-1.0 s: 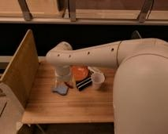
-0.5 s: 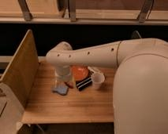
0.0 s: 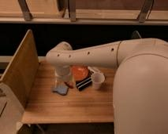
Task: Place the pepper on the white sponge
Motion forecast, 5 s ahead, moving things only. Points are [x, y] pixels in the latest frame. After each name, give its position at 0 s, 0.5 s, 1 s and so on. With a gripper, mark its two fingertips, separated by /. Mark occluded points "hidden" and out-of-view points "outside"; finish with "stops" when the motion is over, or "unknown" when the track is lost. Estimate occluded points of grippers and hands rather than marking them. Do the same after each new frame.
robot's right gripper: [59, 88]/[75, 87] [59, 88]/[75, 86] [63, 80]/[78, 77] [64, 79]/[80, 76] [63, 79]/[78, 77] [64, 82]/[79, 81] [64, 82]/[78, 82] [66, 81]/[80, 80] [62, 81]/[76, 80] [61, 81]/[75, 79] [63, 82]/[76, 82]

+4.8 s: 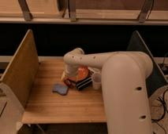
dark red pepper: [68, 83] [68, 83] [68, 83] [68, 83] [68, 83] [68, 83] [68, 83] [65, 84] [64, 80] [60, 81] [56, 85]
blue-grey sponge: [60, 89] [60, 89] [60, 89] [60, 89] [60, 89] [60, 89] [60, 89] [57, 90] stops
robot's right gripper: [62, 81]/[76, 81] [62, 83]/[75, 83] [62, 85]/[75, 85] [62, 84]/[75, 85] [63, 83]/[76, 84] [63, 84]/[75, 85] [62, 84]/[72, 84] [65, 84]/[67, 84] [65, 79]/[66, 79] [60, 81]/[61, 81] [55, 87]/[56, 87]

